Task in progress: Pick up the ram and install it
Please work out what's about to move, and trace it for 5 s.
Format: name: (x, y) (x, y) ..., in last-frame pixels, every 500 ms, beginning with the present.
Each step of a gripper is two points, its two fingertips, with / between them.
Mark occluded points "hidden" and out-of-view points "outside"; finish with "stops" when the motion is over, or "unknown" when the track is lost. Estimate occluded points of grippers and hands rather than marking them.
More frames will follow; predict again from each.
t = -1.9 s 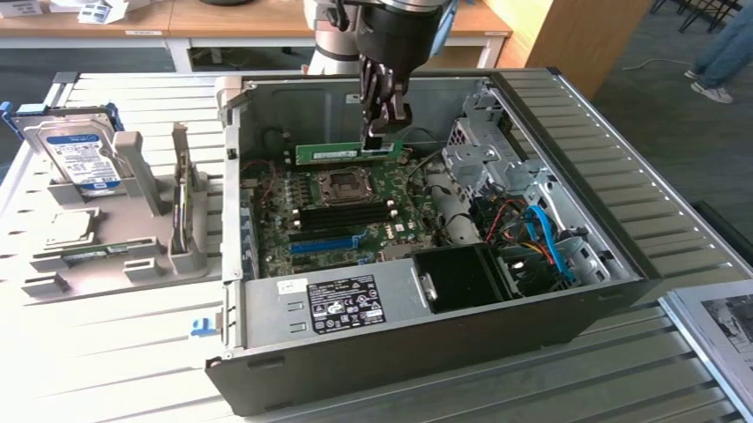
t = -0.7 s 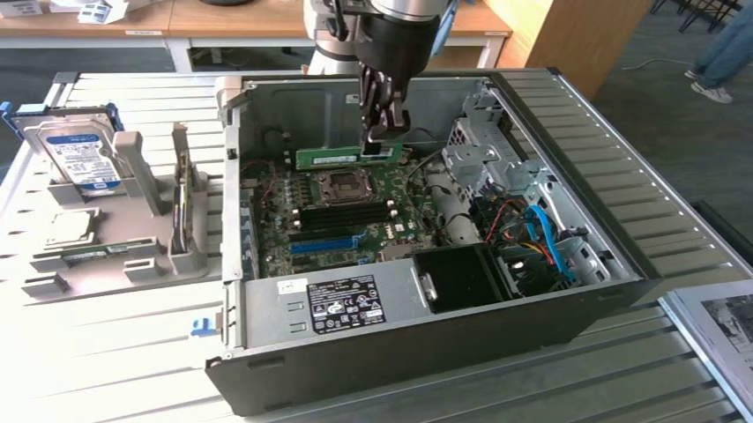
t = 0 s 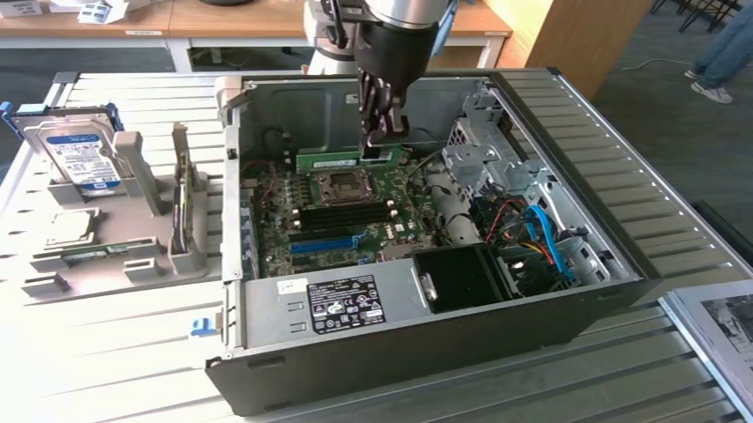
green RAM stick: (348, 161) (348, 164) (348, 167) (348, 169) (348, 171) (348, 174) (348, 178) (347, 181) (347, 184) (346, 188) (346, 191)
black two-finger gripper: (371, 157)/(371, 153) (371, 160)/(371, 156) (370, 163)/(370, 159) (370, 166)/(370, 161) (369, 169)/(369, 164) (369, 172)/(369, 167) (368, 175)/(368, 171) (368, 179)/(368, 174) (367, 182)/(367, 177) (367, 185)/(367, 181) (367, 189)/(367, 184)

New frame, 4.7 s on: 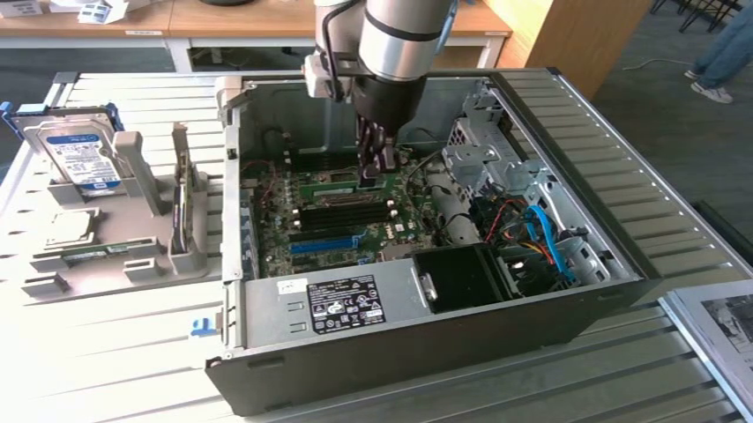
green RAM stick: (346, 189) (346, 193) (346, 196) (346, 199) (345, 201) (345, 203) stops
black two-finger gripper: (367, 187)/(367, 182) (366, 190)/(366, 185) (366, 193)/(366, 189) (366, 196)/(366, 192) (365, 199)/(365, 194) stops

